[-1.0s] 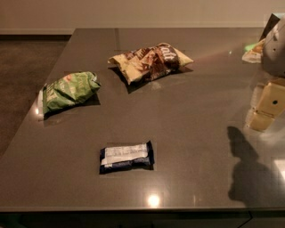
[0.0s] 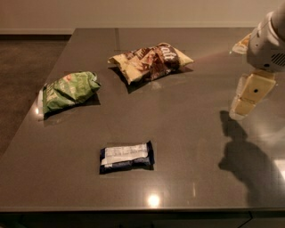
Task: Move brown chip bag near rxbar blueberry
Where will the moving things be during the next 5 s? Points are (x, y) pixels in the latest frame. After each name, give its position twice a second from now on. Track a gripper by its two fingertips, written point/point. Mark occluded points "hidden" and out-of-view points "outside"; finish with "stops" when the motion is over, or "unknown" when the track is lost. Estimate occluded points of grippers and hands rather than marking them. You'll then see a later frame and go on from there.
brown chip bag: (151, 63) (151, 63) (151, 63) (151, 63) (151, 63) (151, 63) (151, 63) (150, 63) (150, 63) (153, 64) (160, 67)
robot gripper: (235, 117)/(233, 49) (223, 104)/(223, 45) (210, 94)/(213, 41) (195, 87)/(202, 39) (182, 82)/(191, 40) (177, 80)/(186, 42) (173, 78)/(181, 44) (170, 74)/(176, 49) (171, 66)/(173, 60) (176, 64)/(178, 60) (185, 65)/(186, 60)

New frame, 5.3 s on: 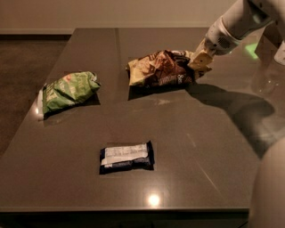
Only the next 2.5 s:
brown chip bag: (165, 69) (169, 82) (171, 96) (174, 105) (176, 115) (178, 122)
robot gripper: (190, 66)/(191, 61) (196, 76)/(198, 69) (202, 85)/(203, 77) (208, 94)/(205, 78) (214, 104)/(208, 80) (218, 110)/(210, 81)

